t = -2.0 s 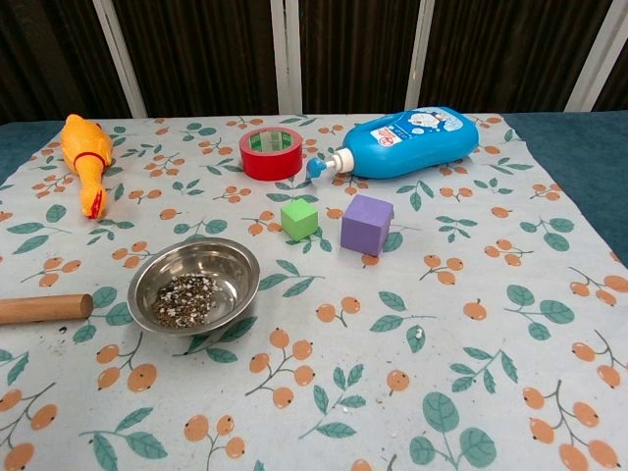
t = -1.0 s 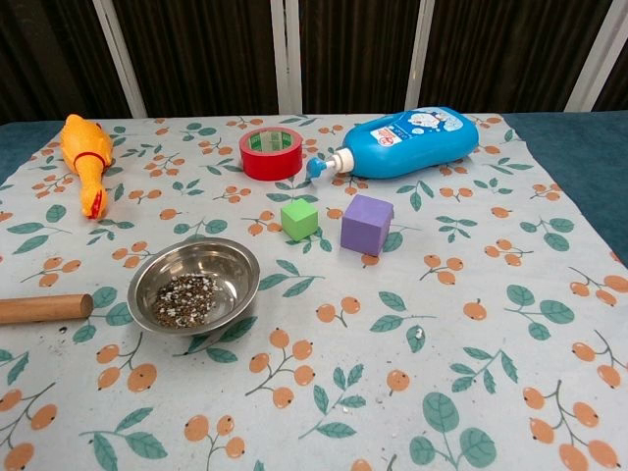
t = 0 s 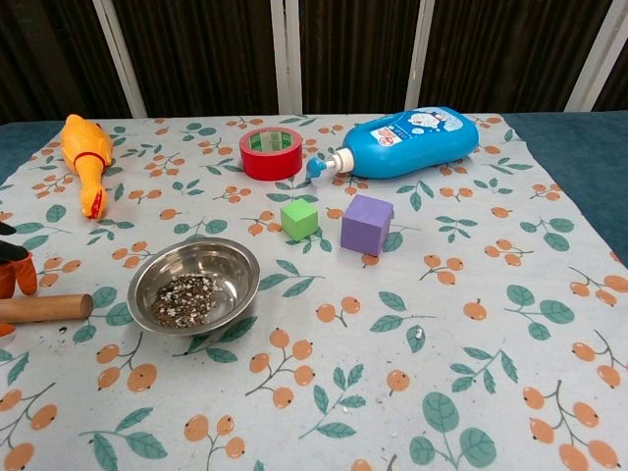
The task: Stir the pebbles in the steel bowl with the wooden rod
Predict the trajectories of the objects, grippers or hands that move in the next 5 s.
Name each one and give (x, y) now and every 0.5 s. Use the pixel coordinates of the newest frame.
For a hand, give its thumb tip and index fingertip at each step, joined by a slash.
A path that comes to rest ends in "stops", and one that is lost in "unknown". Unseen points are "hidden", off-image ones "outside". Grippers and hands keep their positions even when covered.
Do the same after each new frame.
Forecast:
wooden rod: (44, 308) (44, 308) (44, 300) (47, 289) (47, 201) (53, 113) (107, 107) (146, 123) (176, 142) (184, 177) (187, 195)
left robot hand: (13, 328)/(5, 298) (25, 323)/(18, 300) (38, 317)/(19, 303) (51, 306)/(29, 291) (51, 215)/(31, 201) (76, 76)/(65, 24) (105, 38)/(127, 17) (138, 67)/(161, 45) (169, 102)/(193, 79) (180, 142)/(202, 119) (185, 166)/(207, 140)

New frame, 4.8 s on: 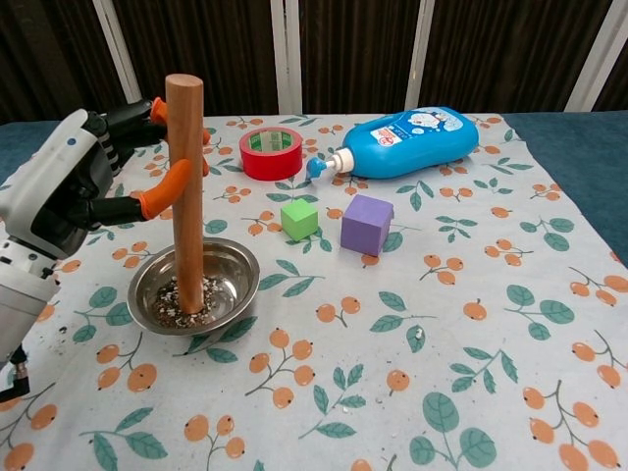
wooden rod: (187, 193) (187, 197) (185, 198) (194, 145) (193, 180) (184, 199) (170, 152) (126, 113) (23, 114) (28, 195) (46, 292)
left robot hand: (185, 163)/(207, 137) (185, 171)/(206, 143) (182, 173)/(203, 144) (189, 117)/(213, 87) (190, 151)/(212, 124) (181, 176)/(203, 146) (165, 126)/(189, 95) (123, 88)/(148, 55) (23, 104)/(49, 70) (6, 222)/(21, 193) (37, 308)/(45, 288)

